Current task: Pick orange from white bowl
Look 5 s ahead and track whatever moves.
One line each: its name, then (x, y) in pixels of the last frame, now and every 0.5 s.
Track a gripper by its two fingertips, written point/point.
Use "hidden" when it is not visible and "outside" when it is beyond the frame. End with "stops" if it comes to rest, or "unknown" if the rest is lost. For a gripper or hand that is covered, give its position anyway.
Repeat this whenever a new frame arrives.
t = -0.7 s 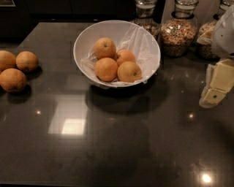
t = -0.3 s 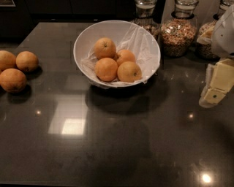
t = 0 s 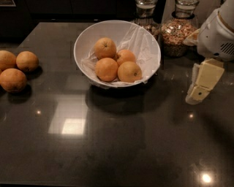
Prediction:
robot gripper with cream fingers: (190, 102)/(185, 42) (172, 95)/(165, 41) (164, 92)/(158, 40) (157, 92)/(161, 41) (149, 88)/(159, 42) (140, 83)/(156, 42) (131, 78)/(153, 43) (127, 79)/(148, 46) (123, 81)/(143, 50) (120, 81)/(139, 52) (120, 78)/(138, 50)

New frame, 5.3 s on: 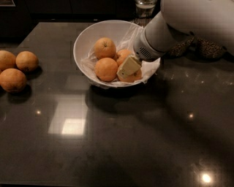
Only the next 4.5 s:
yellowish orange: (129, 72) (129, 72) (129, 72) (129, 72) (129, 72) (130, 72) (131, 72) (134, 63) (140, 50) (137, 48)
robot gripper with cream fingers: (120, 76)/(137, 49) (120, 76)/(138, 50) (121, 78)/(138, 53) (121, 79)/(136, 56) (120, 81)/(134, 62) (120, 81)/(133, 63) (121, 80)/(134, 62) (125, 72)/(137, 53) (133, 60)/(141, 37) (131, 59)/(137, 35)

